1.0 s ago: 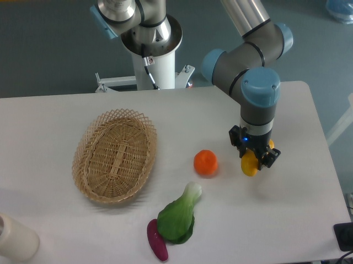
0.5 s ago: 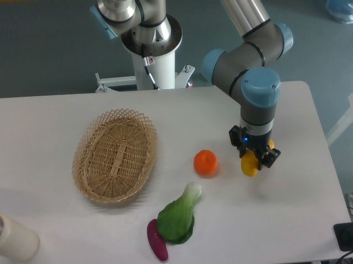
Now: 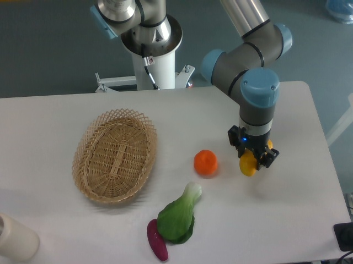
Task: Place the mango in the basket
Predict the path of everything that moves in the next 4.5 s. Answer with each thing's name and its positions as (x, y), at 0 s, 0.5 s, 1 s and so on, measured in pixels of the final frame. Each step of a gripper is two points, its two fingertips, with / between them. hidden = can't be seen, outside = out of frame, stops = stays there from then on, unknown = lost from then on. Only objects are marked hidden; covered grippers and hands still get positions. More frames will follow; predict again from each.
yellow mango: (255, 157) (245, 159) (216, 165) (177, 166) (135, 159) (117, 154) (114, 162) stops
gripper: (256, 165)/(244, 157) (246, 165)/(236, 159) (219, 172)/(210, 165) (170, 178)/(160, 171) (124, 174)/(115, 165) (112, 164)/(103, 153) (116, 166)/(100, 146) (129, 172)/(110, 153) (186, 173)/(161, 158) (236, 166)/(211, 149)

